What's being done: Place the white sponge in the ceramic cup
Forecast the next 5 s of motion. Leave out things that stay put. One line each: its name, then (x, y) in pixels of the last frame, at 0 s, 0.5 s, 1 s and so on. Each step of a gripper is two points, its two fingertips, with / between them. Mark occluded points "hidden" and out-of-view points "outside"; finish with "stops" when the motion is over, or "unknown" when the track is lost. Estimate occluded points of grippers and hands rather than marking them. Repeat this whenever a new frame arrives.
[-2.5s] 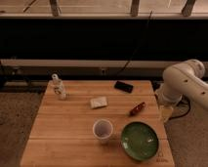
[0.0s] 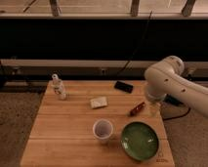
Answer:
robot's right gripper: (151, 118)/(144, 96) (144, 115)/(136, 93) (138, 110)/(129, 89) (132, 106)/(123, 86) (128, 104)/(118, 84) (125, 103)/(116, 83) (123, 102)/(113, 83) (120, 101)/(110, 83) (117, 102)/(107, 84) (113, 100)/(103, 83) (108, 102)/(97, 87)

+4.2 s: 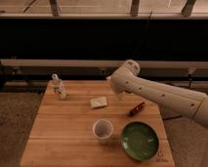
robot's right gripper: (117, 102)/(107, 84) (110, 100)/(100, 84) (107, 103)/(97, 89) (106, 107)/(95, 93) (105, 110)/(94, 97) (105, 111)/(95, 98) (101, 106)/(98, 102) (101, 105)/(99, 103) (105, 111)/(96, 102) (107, 113)/(96, 100) (104, 112)/(97, 103)

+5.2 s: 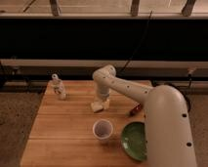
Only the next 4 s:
white sponge: (99, 106) (98, 105) (97, 106) (96, 111) (96, 109) (97, 110) (100, 117) (104, 122) (102, 127)
robot's right gripper: (103, 110)/(98, 105) (100, 107)/(99, 106) (99, 108)/(98, 107) (98, 112)/(98, 111) (99, 107)/(98, 107) (100, 109)/(99, 108) (102, 116)/(101, 115) (108, 121)/(105, 118) (112, 131)/(99, 118)

